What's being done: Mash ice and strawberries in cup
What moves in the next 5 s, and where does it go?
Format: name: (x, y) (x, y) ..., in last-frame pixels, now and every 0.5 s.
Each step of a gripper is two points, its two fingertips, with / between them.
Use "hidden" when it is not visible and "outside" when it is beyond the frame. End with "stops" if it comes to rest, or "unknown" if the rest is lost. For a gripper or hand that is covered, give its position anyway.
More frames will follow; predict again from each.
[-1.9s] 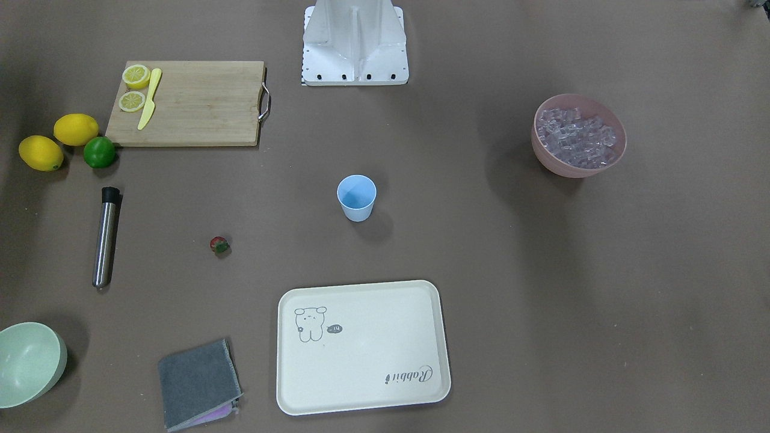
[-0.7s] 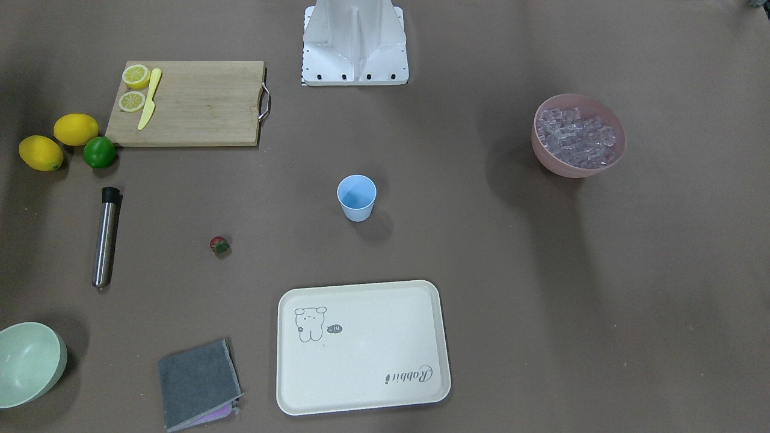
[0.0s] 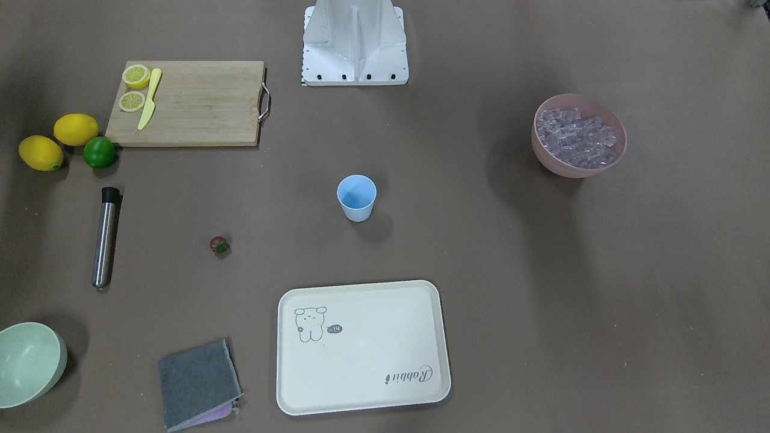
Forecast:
robot's left gripper: outside outside outside outside (729, 152)/(682, 141) (645, 148)/(602, 136) (600, 146)/(562, 132) (585, 146)/(552, 134) stops

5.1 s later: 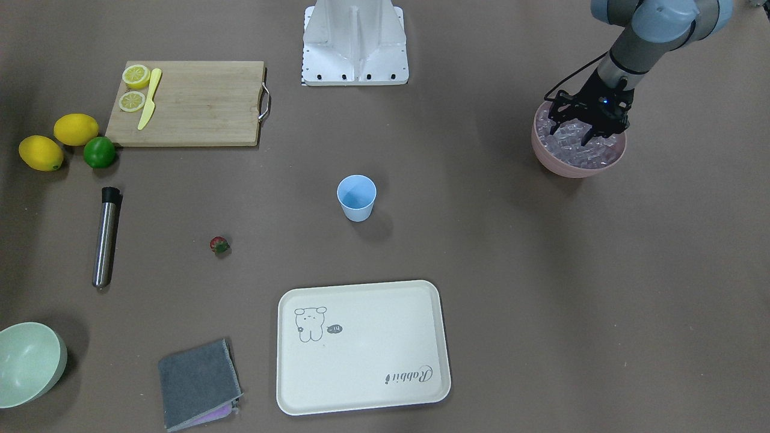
clear ice cube: (565, 136) (565, 136) (566, 136) (566, 136) (563, 137) (558, 138) (538, 142) (468, 159) (398, 176) (360, 185) (357, 189)
robot's left gripper: (582, 143)/(554, 133) (580, 142)/(552, 131) (577, 142)/(555, 133) (575, 138)/(563, 133) (582, 133)/(569, 128) (580, 138)/(566, 133) (505, 158)/(490, 151) (416, 171)/(402, 164) (371, 182)/(357, 176) (368, 194)/(354, 188) (365, 190)/(350, 184)

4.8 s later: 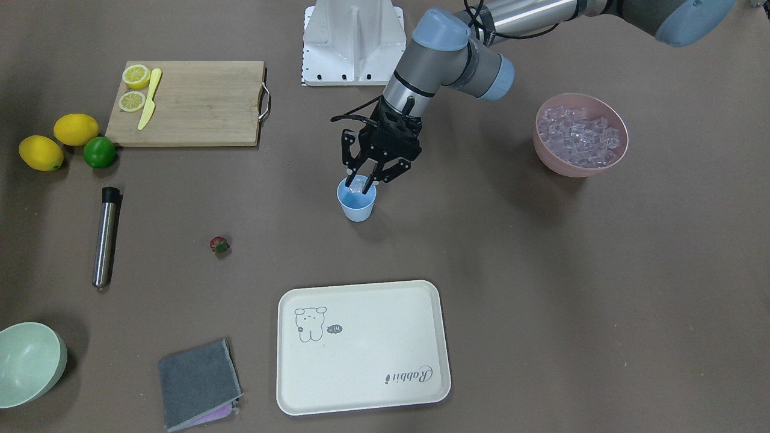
clear ice cube: (357, 185) (357, 196) (357, 206) stops
robot's left gripper: (364, 190)/(350, 184) (378, 193)/(344, 179) (426, 187)/(383, 174) (542, 152)/(494, 144) (617, 118)/(570, 117) (624, 126)/(580, 131) (607, 128)/(566, 135) stops

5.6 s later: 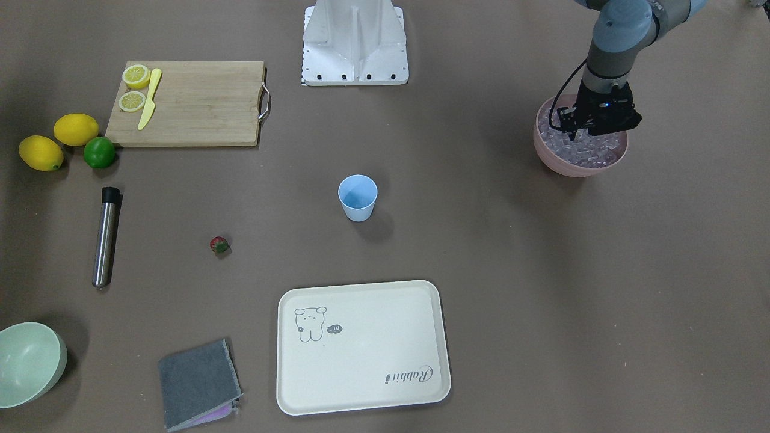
clear ice cube: (586, 138) (587, 139) (601, 132) (616, 124) (533, 145) (452, 166) (417, 170) (381, 173) (358, 181) (361, 195) (361, 198)
robot's left gripper: (599, 133)/(574, 138) (594, 136)/(581, 138) (606, 136)/(594, 138) (618, 118)/(605, 120) (546, 138)/(533, 137) (454, 167)/(441, 165) (399, 190)/(387, 187) (368, 176)/(356, 173) (366, 177)/(354, 175) (370, 184)/(353, 180) (405, 185)/(361, 177)

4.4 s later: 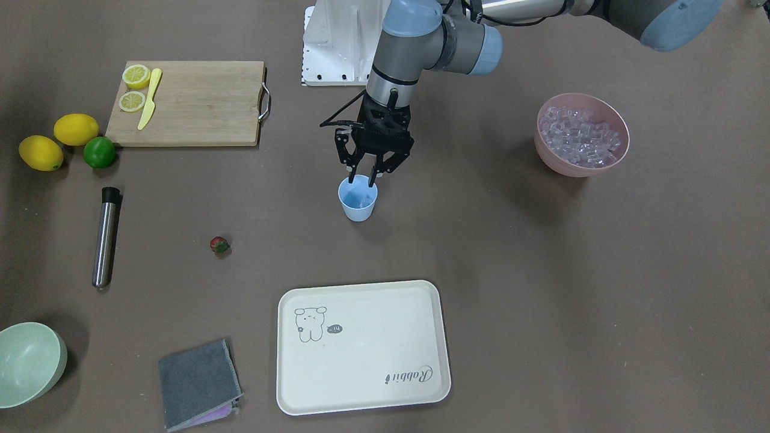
robot's left gripper: (369, 183)/(355, 180) (392, 185)/(350, 176) (474, 167)/(426, 160) (563, 134)/(513, 127) (602, 133)/(557, 125) (612, 135)/(569, 129) (616, 141)/(575, 135) (618, 140)/(578, 135) (609, 137)/(571, 131) (601, 135)/(572, 130) (598, 133)/(572, 129)

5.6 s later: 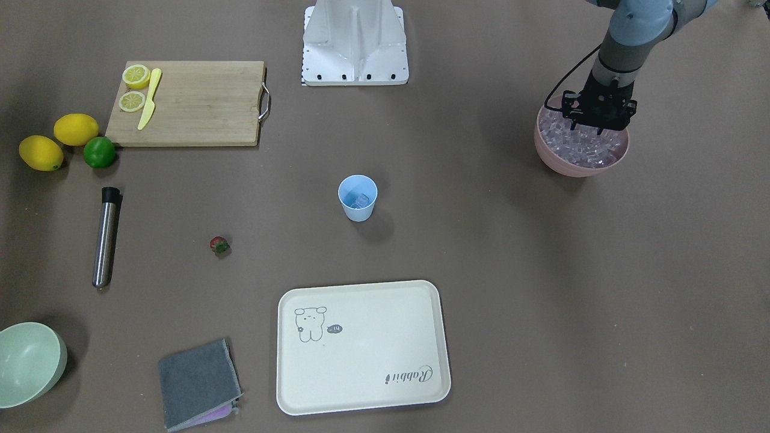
clear ice cube: (585, 131) (585, 131) (585, 131) (585, 130) (546, 139) (492, 152) (438, 164) (385, 172) (370, 181) (361, 190) (353, 198)
robot's left gripper: (600, 132)/(575, 128) (599, 133)/(575, 128) (594, 132)/(578, 129) (590, 131)/(581, 129) (607, 124)/(597, 122) (534, 144)/(523, 142) (440, 169)/(429, 165) (387, 175)/(378, 171) (367, 179)/(358, 175) (363, 185)/(353, 181) (380, 190)/(340, 175)

